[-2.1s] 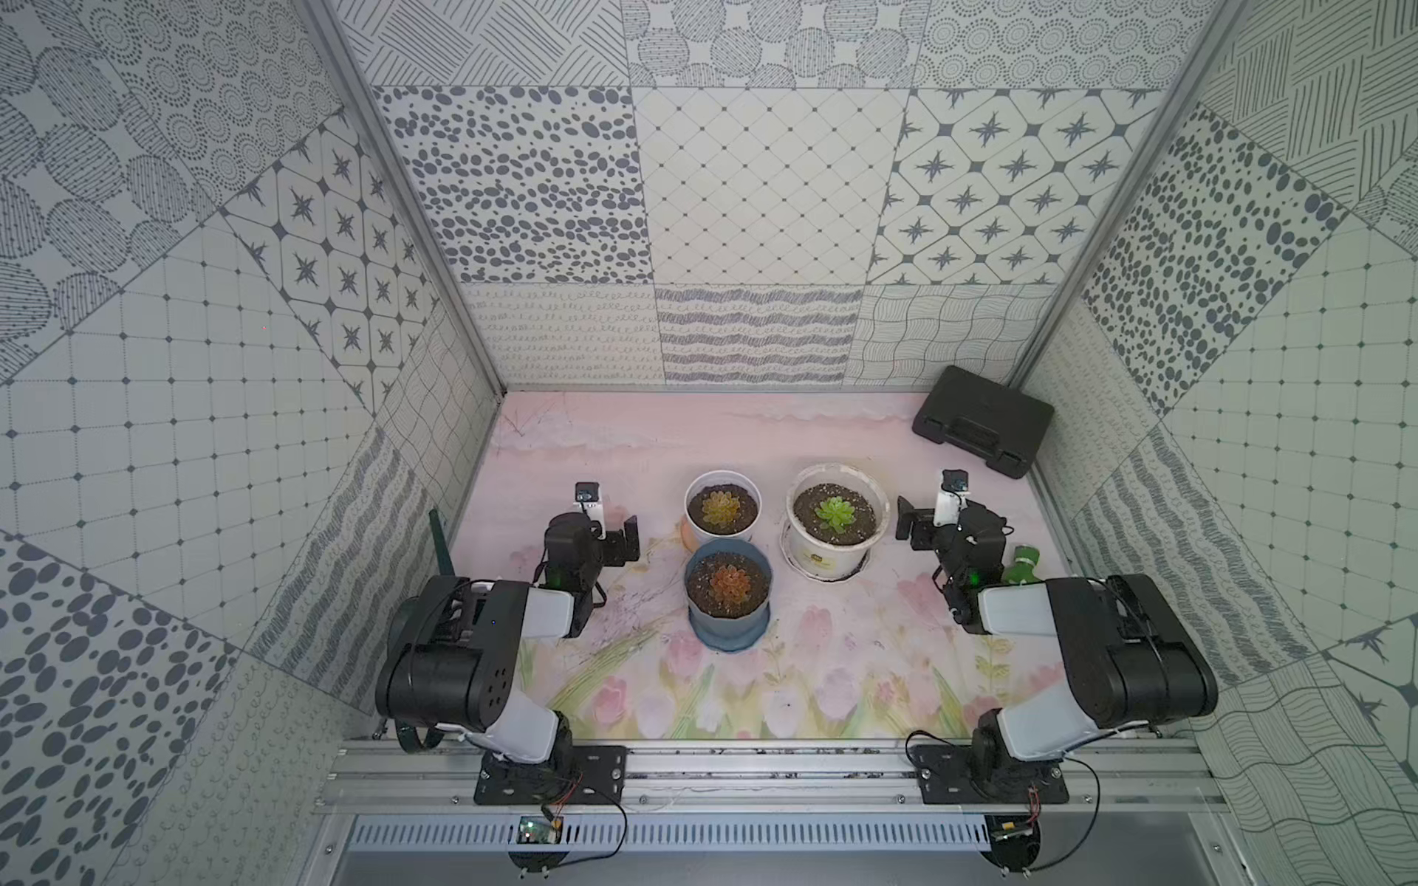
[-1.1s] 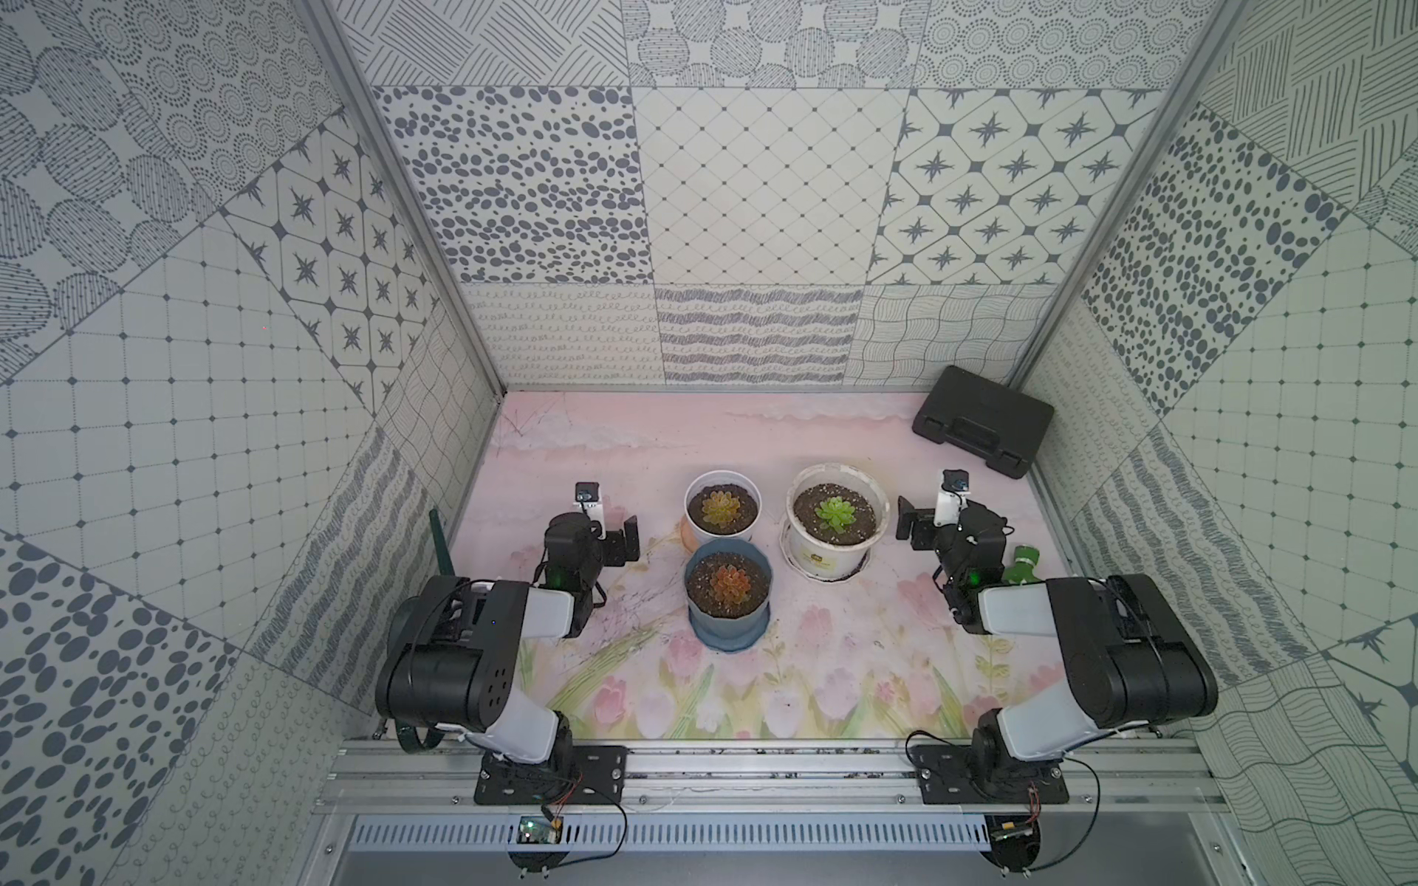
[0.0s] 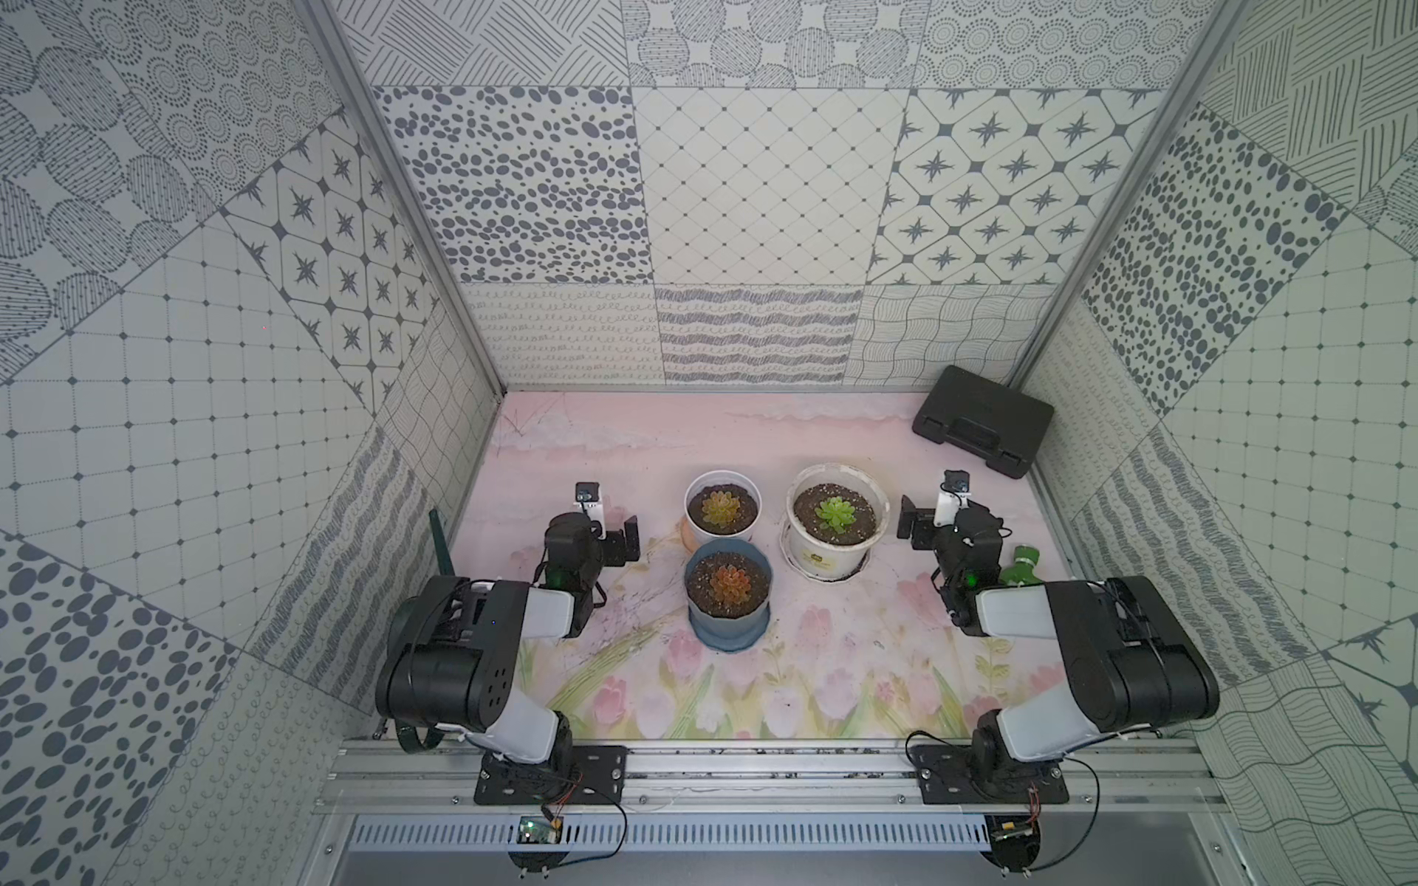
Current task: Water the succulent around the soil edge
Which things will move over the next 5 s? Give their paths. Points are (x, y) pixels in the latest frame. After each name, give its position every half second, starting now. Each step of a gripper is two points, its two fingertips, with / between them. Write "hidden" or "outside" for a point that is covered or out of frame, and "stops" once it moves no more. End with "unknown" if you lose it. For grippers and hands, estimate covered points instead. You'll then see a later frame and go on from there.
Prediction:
dark green watering can: (441, 649) (441, 649) (441, 649) (441, 649) (441, 649) (446, 647) (474, 631) (511, 606) (523, 598) stops
robot's left gripper: (587, 518)/(636, 519) (590, 490)/(641, 490) (555, 480)/(607, 460) (460, 549)/(517, 506) (357, 689)/(399, 619) (384, 714)/(417, 645) (439, 681)/(462, 619) (498, 624)/(536, 573) (512, 583)/(568, 543) (535, 610)/(596, 584) (536, 623)/(582, 583)
robot's right gripper: (905, 497)/(958, 498) (950, 481)/(1009, 500) (866, 506)/(925, 505) (835, 530)/(889, 520) (826, 536)/(880, 526) (828, 531)/(882, 522) (831, 534)/(885, 525) (830, 534)/(884, 526) (830, 537)/(885, 528) (821, 556)/(875, 541) (810, 570)/(864, 548)

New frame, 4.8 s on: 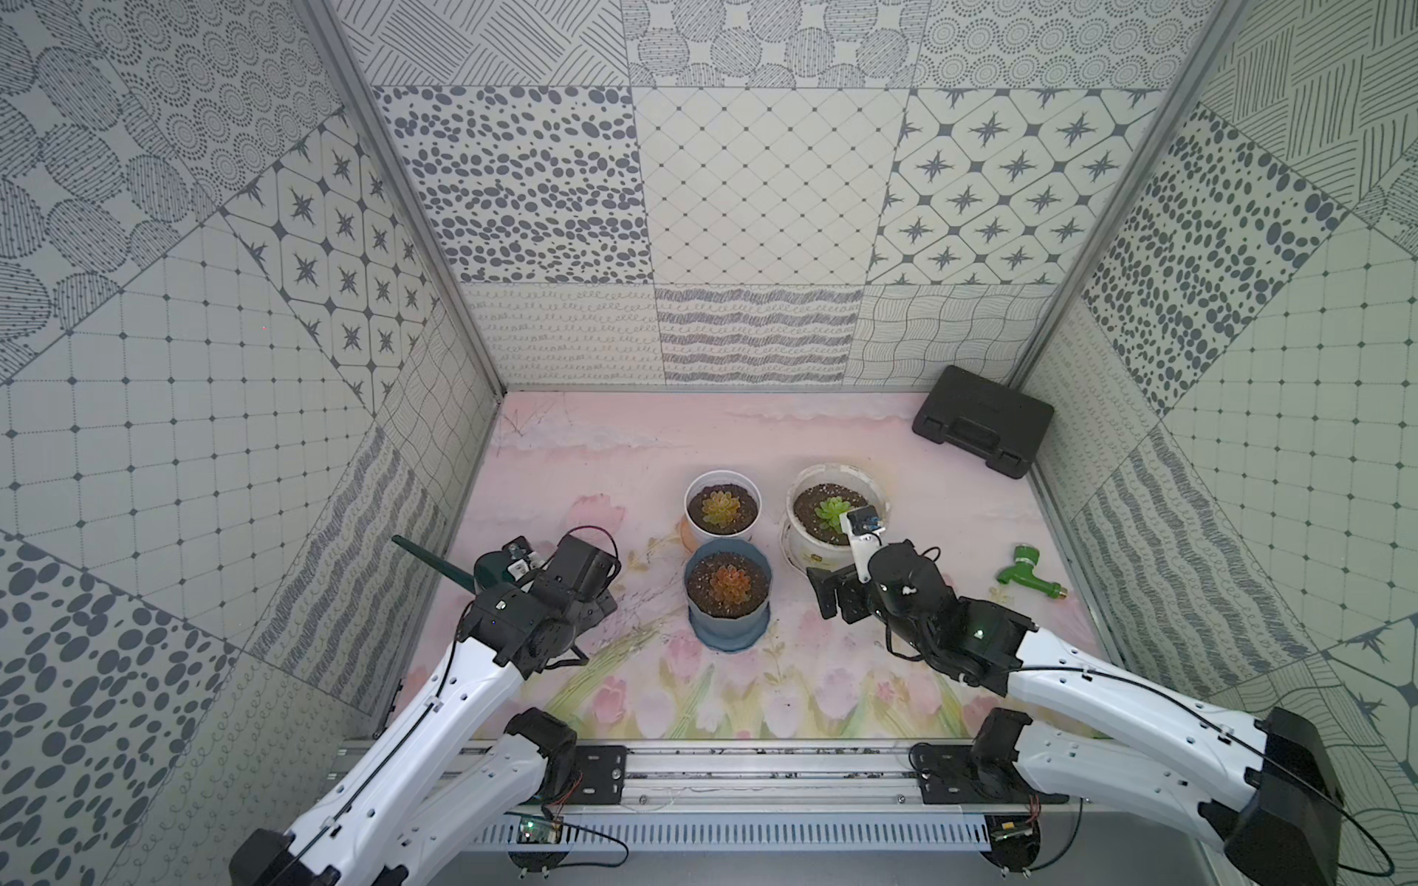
dark green watering can: (523, 598) (523, 598) (516, 589) (521, 575) (553, 536) (604, 509) (686, 467) (737, 441) (755, 440) (763, 444) (766, 452)
robot's left gripper: (534, 629)/(591, 592) (534, 618)/(566, 580) (543, 607)/(557, 585) (544, 596)/(557, 581) (558, 557)/(575, 548) (588, 522)/(605, 516) (670, 473)/(687, 469) (726, 454)/(744, 448) (745, 452)/(762, 443) (752, 455)/(769, 446) (762, 462)/(779, 453)
robot's right gripper: (810, 569)/(863, 549) (811, 579)/(863, 556) (808, 579)/(859, 556) (808, 580)/(860, 557) (809, 580)/(860, 557) (799, 581)/(850, 554) (734, 569)/(782, 525) (721, 548)/(773, 506) (748, 523)/(792, 496) (759, 506)/(797, 485) (761, 491)/(784, 479)

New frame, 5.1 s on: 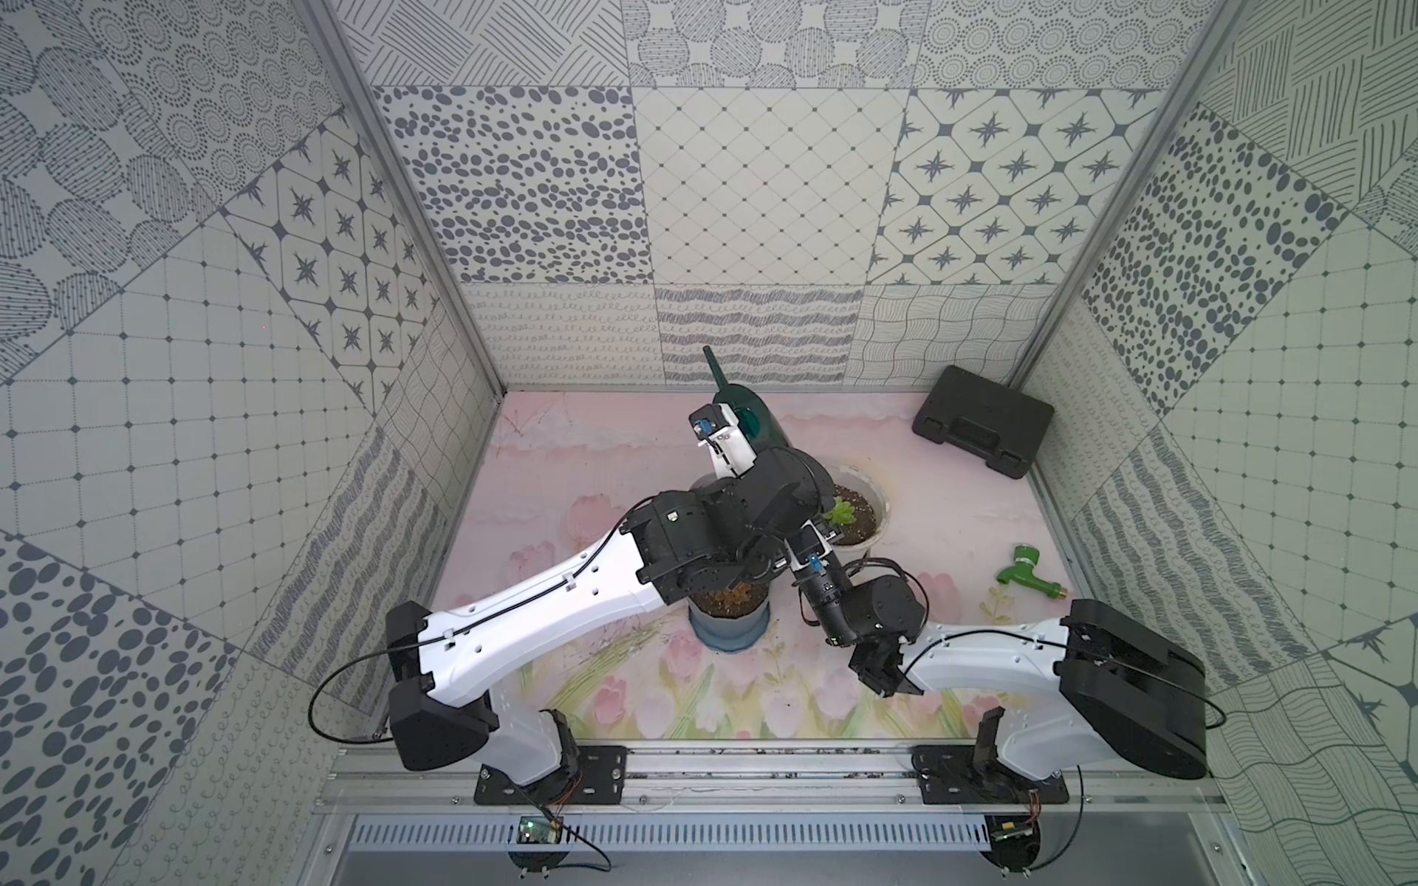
dark green watering can: (767, 454) (787, 459) (824, 465) (893, 479) (903, 510) (883, 531) (904, 525) (898, 525) (914, 520) (934, 518) (943, 531)
robot's left gripper: (764, 461)/(781, 452) (768, 458)/(798, 444) (726, 453)/(793, 435) (665, 472)/(737, 489) (598, 521)/(664, 553) (603, 538)/(666, 575) stops
robot's right gripper: (764, 488)/(781, 479) (788, 484)/(806, 475) (826, 476)/(845, 468) (917, 488)/(937, 481) (925, 511)/(943, 502) (897, 519)/(915, 509) (919, 513)/(937, 504) (908, 512)/(926, 504) (928, 499)/(947, 492) (948, 502)/(968, 494) (956, 510)/(976, 501)

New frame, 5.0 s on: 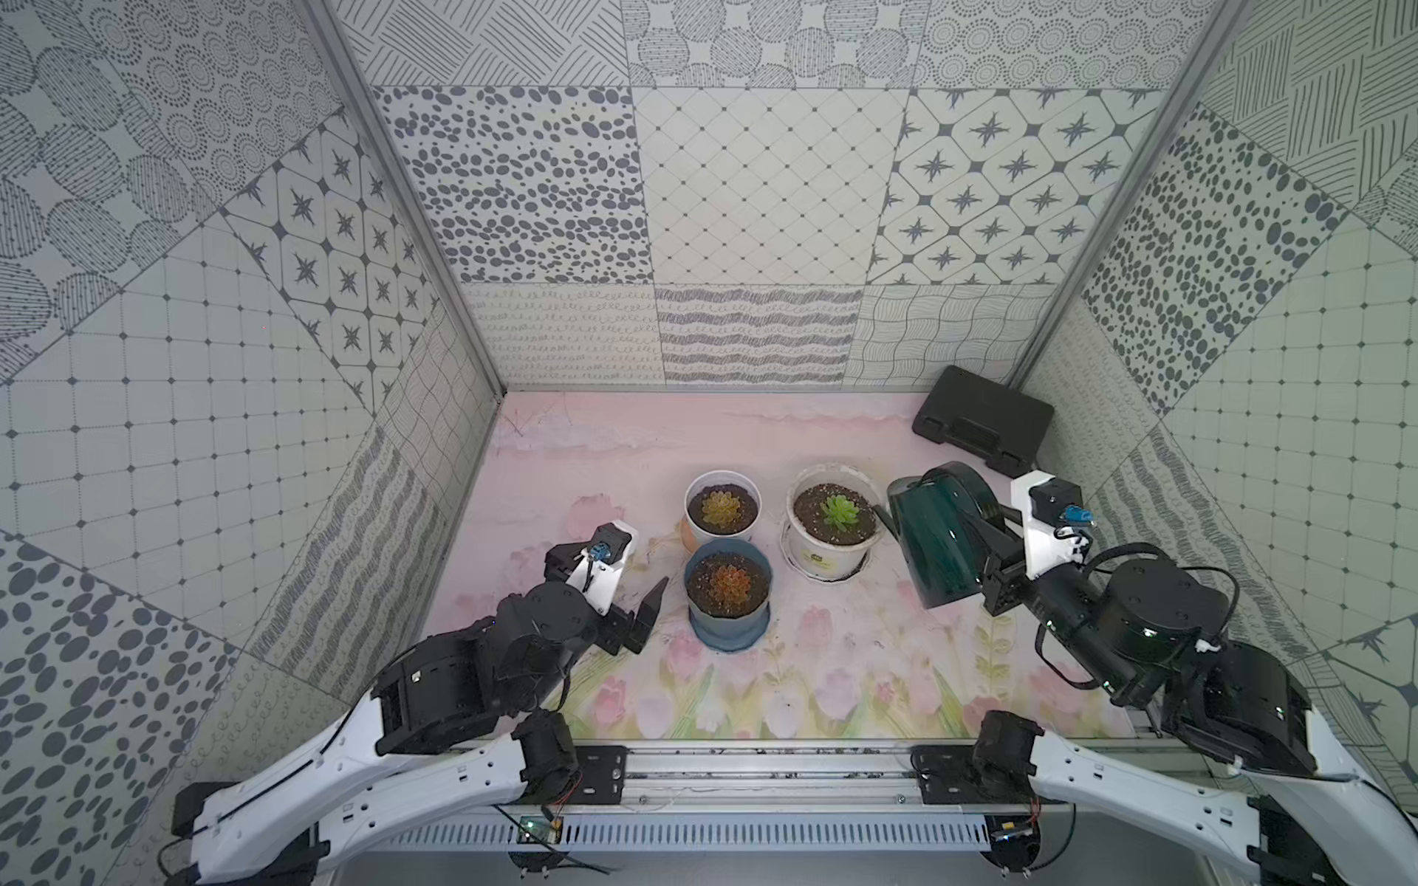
dark green watering can: (944, 532) (944, 538) (931, 540) (909, 540) (885, 532) (868, 519) (862, 506) (866, 497) (879, 495) (889, 502) (908, 513)
robot's right gripper: (956, 511)/(976, 502) (958, 511)/(977, 502) (940, 514)/(958, 505) (923, 514)/(940, 503) (895, 502)/(913, 492) (875, 494)/(892, 483) (870, 482)/(888, 472) (871, 472)/(889, 462) (882, 471)/(901, 461) (893, 479)/(911, 469) (912, 488)/(930, 478)

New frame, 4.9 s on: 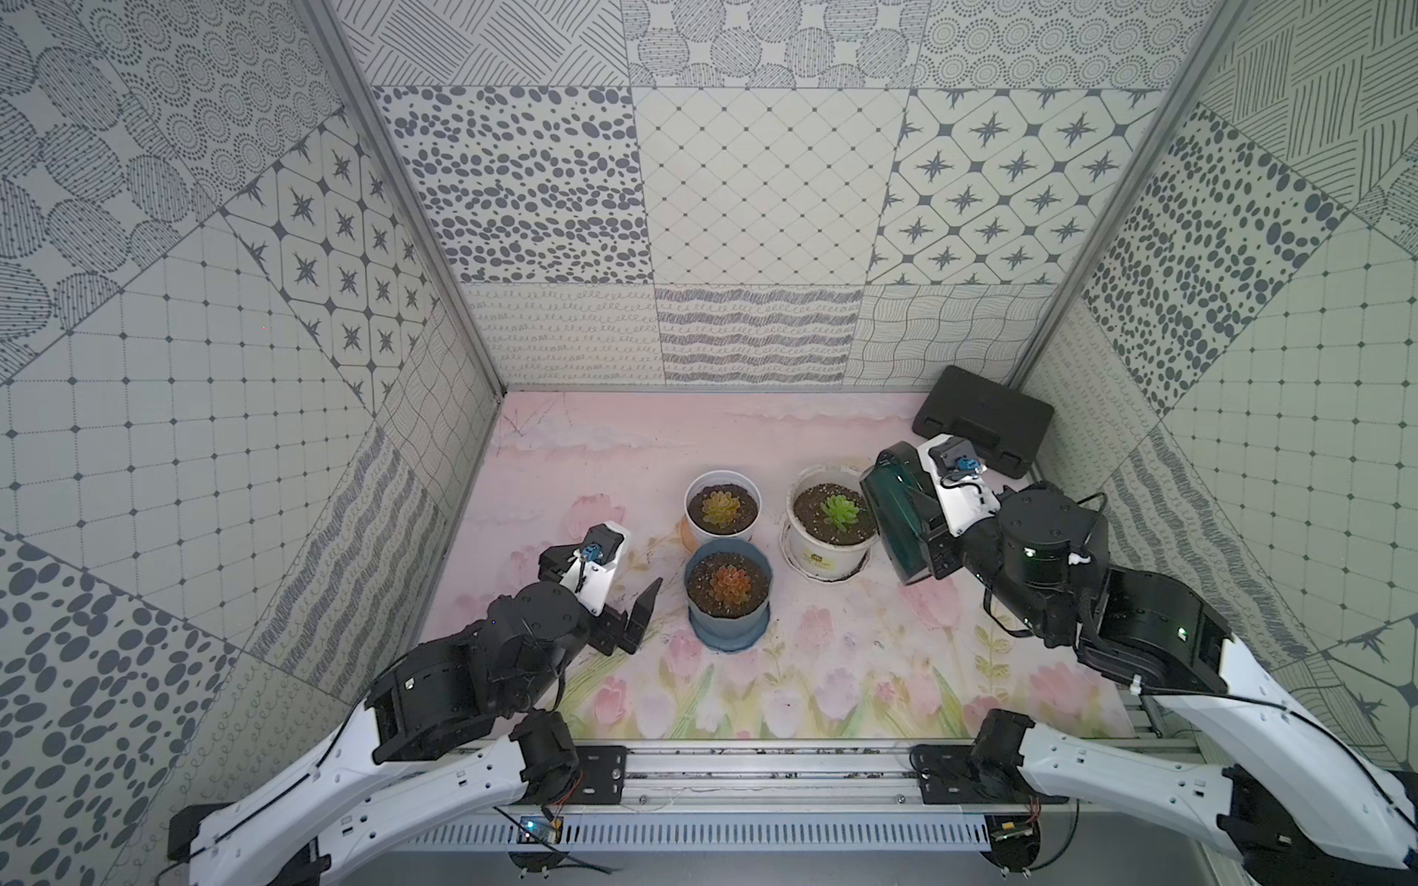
dark green watering can: (906, 512) (922, 518) (931, 529) (926, 537) (907, 534) (875, 523) (863, 511) (871, 512) (900, 536) (882, 547) (884, 540)
robot's right gripper: (908, 488)/(927, 478) (928, 492)/(947, 482) (942, 503)/(961, 492) (934, 508)/(951, 497) (913, 506)/(930, 495) (878, 495)/(894, 483) (867, 482)/(884, 471) (885, 501)/(902, 491) (928, 535)/(943, 525) (918, 562)/(931, 551) (932, 565)/(944, 552)

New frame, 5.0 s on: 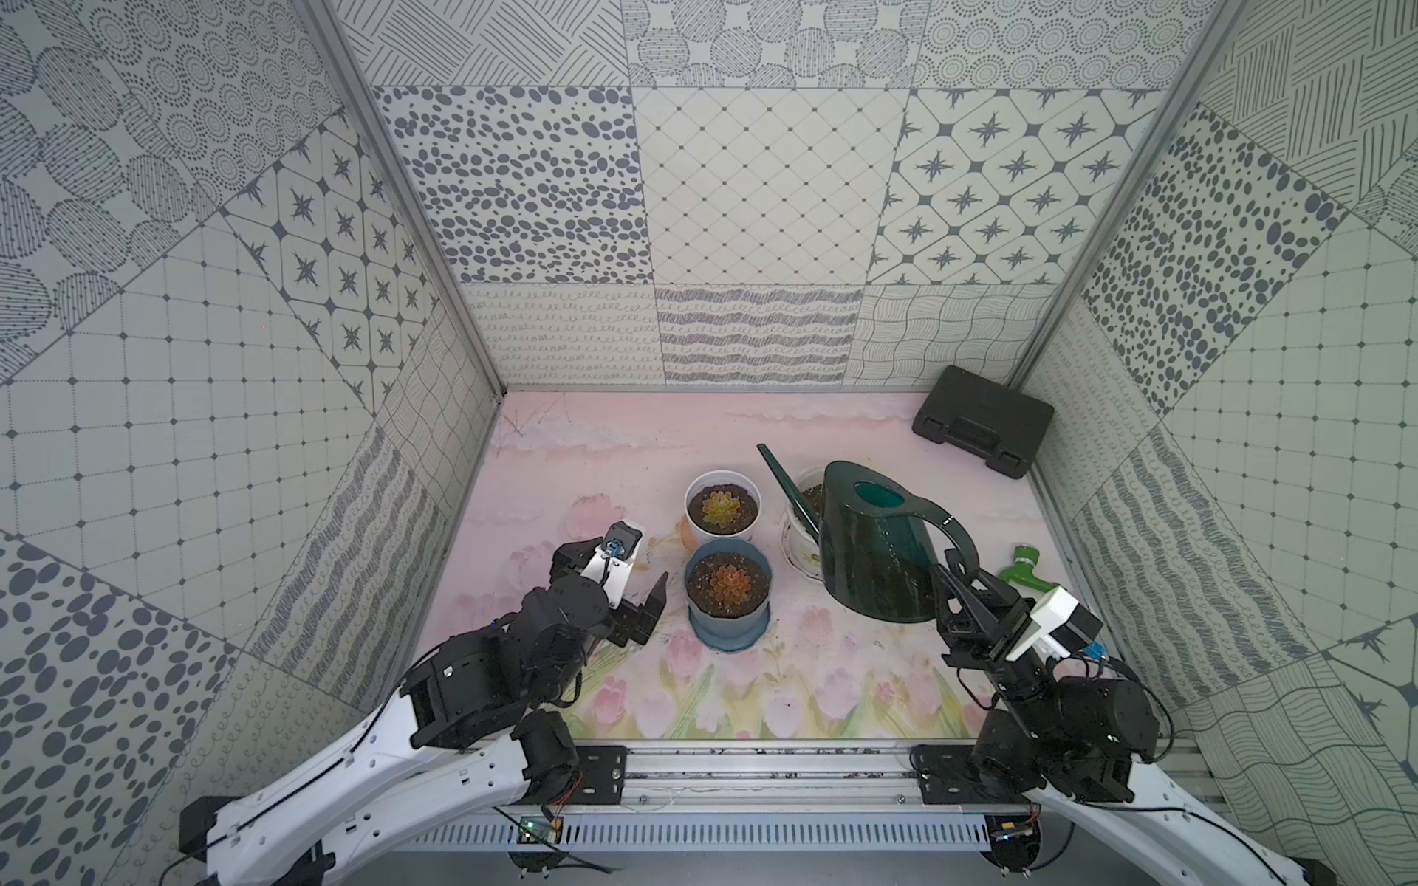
dark green watering can: (884, 540) (857, 545) (829, 536) (818, 518) (799, 516) (787, 512) (775, 506) (774, 511) (777, 517) (781, 522) (789, 526)
robot's right gripper: (932, 565)/(944, 552) (899, 556)/(911, 542) (854, 537)/(867, 523) (837, 510)/(852, 497) (814, 502)/(828, 489) (800, 496)/(814, 483) (785, 491)/(798, 477) (782, 493)/(795, 479) (786, 499)/(799, 485) (791, 504)/(804, 489) (799, 506)/(811, 491)

